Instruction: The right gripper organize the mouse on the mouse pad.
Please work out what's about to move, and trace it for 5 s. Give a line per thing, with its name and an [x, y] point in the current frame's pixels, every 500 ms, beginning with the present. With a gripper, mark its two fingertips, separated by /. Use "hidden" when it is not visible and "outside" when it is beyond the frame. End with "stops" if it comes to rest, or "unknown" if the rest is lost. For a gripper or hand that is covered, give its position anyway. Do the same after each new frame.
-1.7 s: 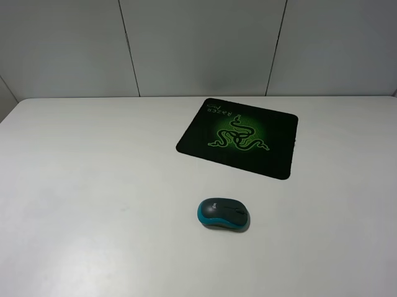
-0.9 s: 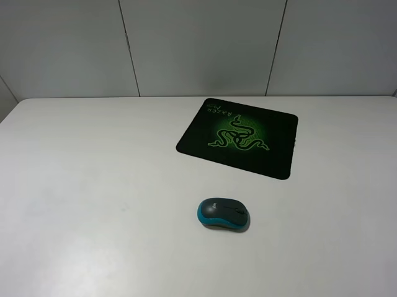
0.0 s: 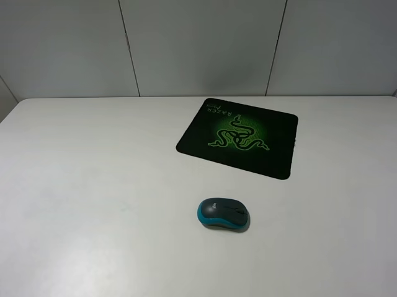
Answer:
right gripper: outside outside outside [216, 230]/[237, 182] [206, 235]/[224, 185] [206, 237]/[223, 188] [212, 243]/[226, 193] [220, 246]/[230, 196] [223, 246]/[232, 197] [222, 238]/[229, 202] [222, 231]/[229, 203]

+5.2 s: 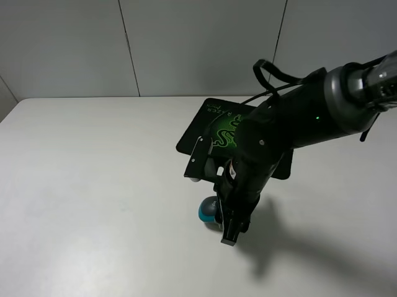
black and teal wireless mouse: [224, 212] [220, 181] [222, 145] [231, 117] [239, 126] [242, 129] [244, 132] stops
right gripper: [223, 229]/[231, 202] [217, 198]/[226, 173] [217, 160]/[229, 138] [225, 129]/[239, 112] [233, 136]/[247, 122] [235, 139]/[250, 125] [233, 142]/[259, 124] [232, 136]/[266, 120] [248, 114]/[286, 101] [269, 102]/[312, 88] [321, 128]/[349, 112]

